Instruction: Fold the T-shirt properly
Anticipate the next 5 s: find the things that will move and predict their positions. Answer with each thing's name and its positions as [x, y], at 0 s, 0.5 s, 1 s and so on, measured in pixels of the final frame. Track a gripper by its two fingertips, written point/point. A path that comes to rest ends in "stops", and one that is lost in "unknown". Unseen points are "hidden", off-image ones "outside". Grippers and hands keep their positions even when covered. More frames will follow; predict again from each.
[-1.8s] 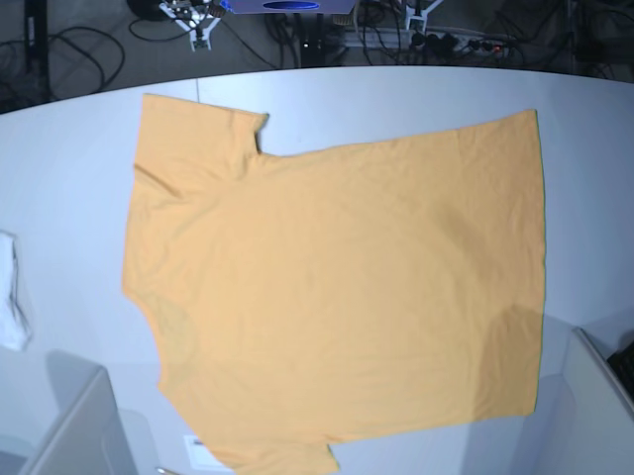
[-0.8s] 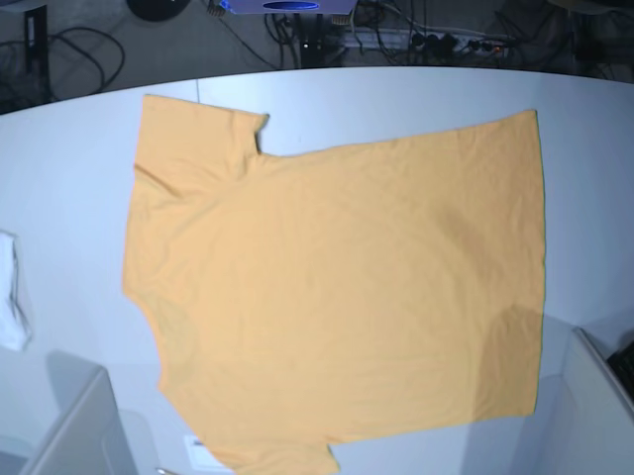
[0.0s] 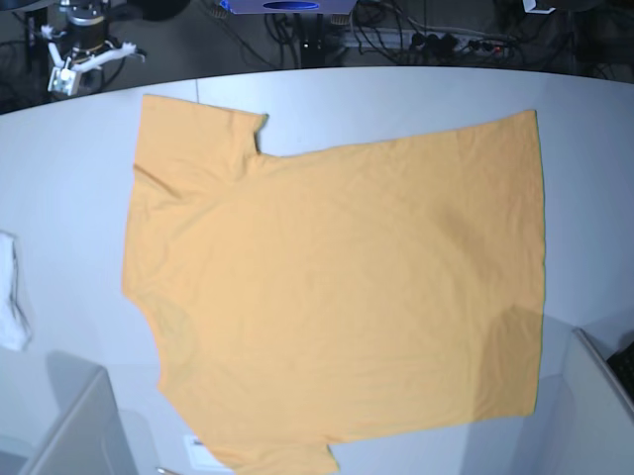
orange T-shirt: [332, 283] [332, 283] [332, 283] [332, 284] [333, 284] [333, 284] [333, 284] [333, 283] [335, 270] [336, 273] [338, 277]
robot's left gripper: [504, 30]/[504, 30] [501, 55]/[501, 55] [536, 68]/[493, 78] [563, 91]/[531, 109] [539, 91]/[511, 109] [551, 104]/[527, 126] [533, 123]/[518, 136] [524, 128]/[523, 128] [535, 114]/[535, 115] [539, 108]/[538, 108] [544, 152]/[543, 152]
robot's right gripper: [81, 91]/[81, 91] [129, 168]/[121, 162] [124, 153]/[110, 138] [163, 151]/[152, 143] [160, 143]/[159, 143] [159, 143]/[159, 142] [160, 142]/[159, 142] [160, 141]/[159, 141] [157, 128]/[156, 127] [157, 135]/[156, 134] [160, 193]/[159, 192]

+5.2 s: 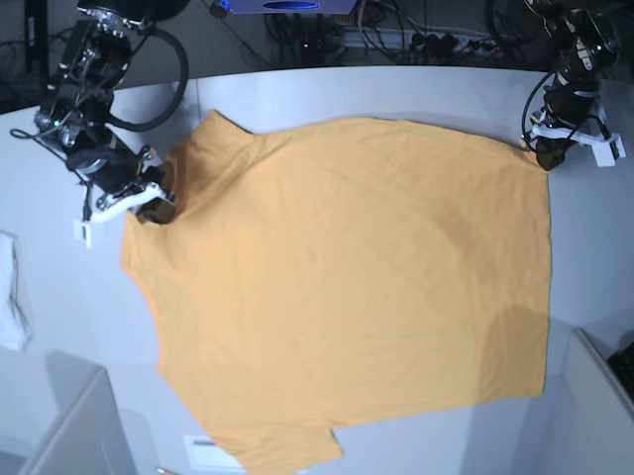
orange T-shirt: [339, 278] [342, 294] [347, 310] [352, 316] stops
robot's left gripper: [544, 167]/[543, 168] [556, 199]/[556, 199] [557, 209]/[557, 210] [566, 225]/[565, 226] [569, 235]/[569, 235] [556, 250]/[555, 251] [564, 255]/[563, 255] [543, 261]/[543, 261] [585, 256]/[554, 273] [617, 182]/[593, 211] [586, 160]/[570, 191]
robot's right gripper: [162, 224]/[161, 223] [172, 261]/[171, 260] [184, 298]/[184, 298] [204, 323]/[204, 323] [200, 329]/[199, 328] [202, 341]/[201, 341] [226, 351]/[225, 350] [230, 347]/[229, 347] [203, 347]/[189, 338] [135, 272]/[127, 256] [146, 247]/[137, 221]

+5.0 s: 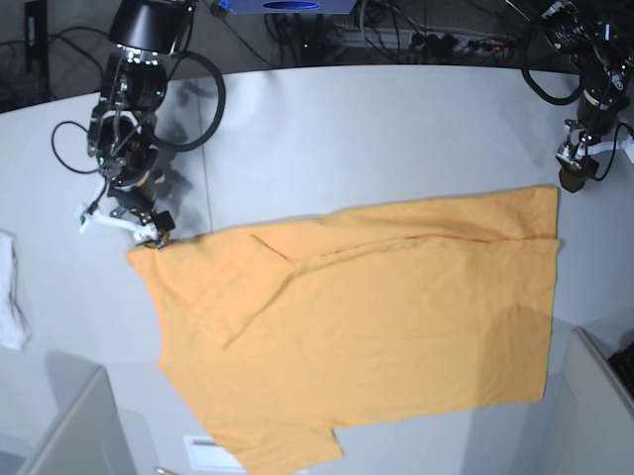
orange T-shirt: [355, 320] [355, 320] [355, 320] [355, 316] [353, 295] [348, 260] [345, 232] [343, 220] stops
robot's left gripper: [586, 160]/[570, 191] [562, 187]/[549, 218] [557, 193]/[551, 207] [556, 198]/[555, 199] [574, 179]/[573, 180] [575, 142]/[574, 142] [567, 108]/[566, 108] [569, 110]/[568, 111] [569, 109]/[567, 109] outside/[612, 125] [602, 169]/[579, 179]
robot's right gripper: [146, 247]/[137, 221] [144, 265]/[135, 240] [138, 268]/[128, 243] [136, 256]/[136, 255] [124, 234]/[124, 233] [119, 184]/[119, 183] [116, 139]/[115, 138] [121, 111]/[120, 111] [119, 120]/[113, 112] [94, 146]/[84, 133] [124, 295]/[113, 281]

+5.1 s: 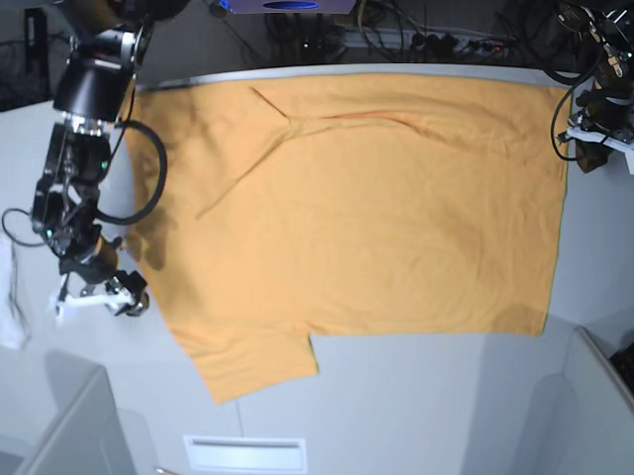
orange T-shirt: [343, 217] [343, 215] [343, 215] [343, 215] [343, 215] [343, 215] [343, 215] [343, 215] [343, 215] [336, 207] [339, 199]
robot's left gripper: [590, 167]/[584, 170] [588, 154]/[588, 154] [601, 145]/[601, 145] [600, 136]/[599, 137] [630, 210]/[600, 226] [594, 299]/[560, 321] [579, 310]/[543, 328] [556, 304]/[520, 322] [533, 307]/[532, 308] [539, 282]/[538, 282] [567, 284]/[566, 284]
robot's right gripper: [133, 314]/[119, 296] [167, 363]/[141, 349] [185, 344]/[157, 334] [191, 342]/[174, 337] [186, 337]/[185, 337] [184, 337]/[183, 337] [184, 337]/[184, 337] [186, 336]/[185, 336] [182, 334]/[181, 334] [163, 338]/[162, 338] [156, 328]/[155, 328]

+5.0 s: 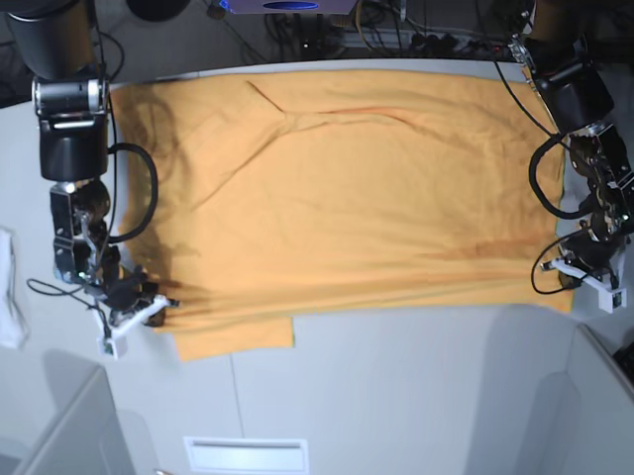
orange T-shirt: [339, 199] [342, 183] [343, 170] [343, 157] [342, 149] [341, 144] [341, 143] [341, 143] [339, 199] [338, 221] [338, 220]
robot's left gripper: [567, 284]/[566, 284] [569, 248]/[568, 248] [584, 230]/[582, 230] [580, 205]/[579, 206] [574, 171]/[573, 171] [571, 153]/[570, 153] [587, 146]/[556, 148] [557, 161]/[557, 161] [555, 174]/[555, 174] [576, 208]/[576, 208] [607, 198]/[596, 202]
robot's right gripper: [156, 328]/[155, 328] [138, 299]/[137, 299] [122, 265]/[121, 265] [120, 227]/[119, 227] [113, 190]/[113, 190] [118, 163]/[117, 163] [128, 149]/[105, 143] [153, 168]/[152, 168] [146, 194]/[146, 194] [126, 263]/[126, 263] [146, 238]/[146, 238]

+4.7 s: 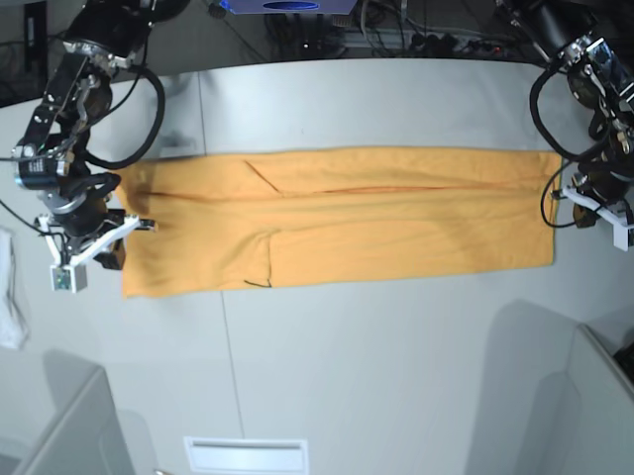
orange T-shirt: [338, 220] [338, 220] [338, 220] [338, 221] [336, 220] [334, 218] [332, 217] [325, 217] stops
robot's left gripper: [579, 225]/[579, 225] [616, 186]/[575, 203] [584, 189]/[548, 205] [548, 212]/[518, 220] [535, 213]/[532, 213] [569, 210]/[567, 210] [467, 209]/[464, 208] [397, 225]/[394, 225] [375, 227]/[372, 227] [375, 227]/[372, 227] [372, 232]/[345, 231]
robot's right gripper: [119, 273]/[119, 273] [161, 219]/[161, 219] [158, 201]/[158, 201] [158, 206]/[158, 205] stops

